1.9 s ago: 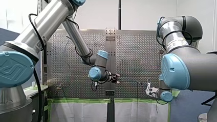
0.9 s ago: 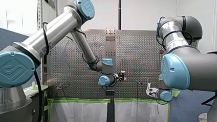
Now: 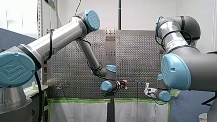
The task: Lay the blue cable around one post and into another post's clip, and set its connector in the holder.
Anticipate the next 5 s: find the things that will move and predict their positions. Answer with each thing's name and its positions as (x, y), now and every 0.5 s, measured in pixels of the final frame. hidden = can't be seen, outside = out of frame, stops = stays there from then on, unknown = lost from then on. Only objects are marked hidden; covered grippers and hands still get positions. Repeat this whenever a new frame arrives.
robot's left gripper: (125, 85) (127, 83) (126, 83) (125, 84) (124, 87) (123, 87) (123, 80) (121, 80) stops
robot's right gripper: (151, 90) (153, 89) (154, 81) (155, 70) (156, 73) (156, 75) (156, 80) (157, 80) (157, 80) (156, 80) (157, 78)

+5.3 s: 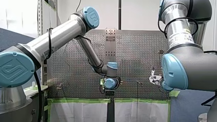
robot's left gripper: (120, 80) (119, 82) (119, 85) (121, 83) (122, 83) (123, 84) (123, 88) (122, 87) stops
robot's right gripper: (159, 77) (161, 82) (162, 83) (165, 81) (169, 81) (170, 82) (169, 81) (169, 80) (169, 84) (169, 83) (167, 82)

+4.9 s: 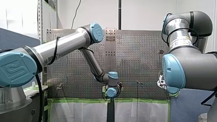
robot's left gripper: (120, 85) (122, 87) (121, 87) (120, 86) (121, 85) (124, 87) (127, 88) (129, 86) (132, 86) stops
robot's right gripper: (167, 83) (168, 81) (170, 86) (170, 83) (168, 81) (168, 84) stops

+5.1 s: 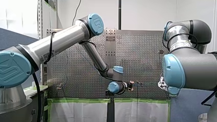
blue cable: (104, 80) (104, 80) (104, 80) (104, 80) (104, 78) (103, 76) (103, 75) (102, 75) (102, 77) (101, 79) (101, 80)
robot's left gripper: (132, 86) (131, 86) (131, 86) (129, 86) (122, 78) (114, 75) (108, 72) (99, 67) (88, 63) (80, 52) (70, 49)

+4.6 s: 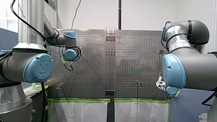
robot's left gripper: (78, 50) (69, 50) (68, 49) (68, 48) (66, 44) (64, 46) (65, 45) (66, 48) (65, 50) stops
robot's right gripper: (164, 84) (164, 84) (164, 84) (164, 84) (163, 84) (163, 84) (163, 84) (163, 84) (163, 84) (162, 79) (155, 75)

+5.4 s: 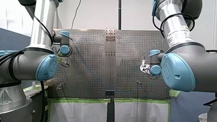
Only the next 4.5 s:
blue cable: (101, 77) (102, 71) (103, 69) (103, 67) (104, 65) stops
robot's right gripper: (149, 69) (154, 60) (161, 57) (159, 57) (160, 48) (160, 53) (158, 51) (158, 51) (160, 50) (160, 51)

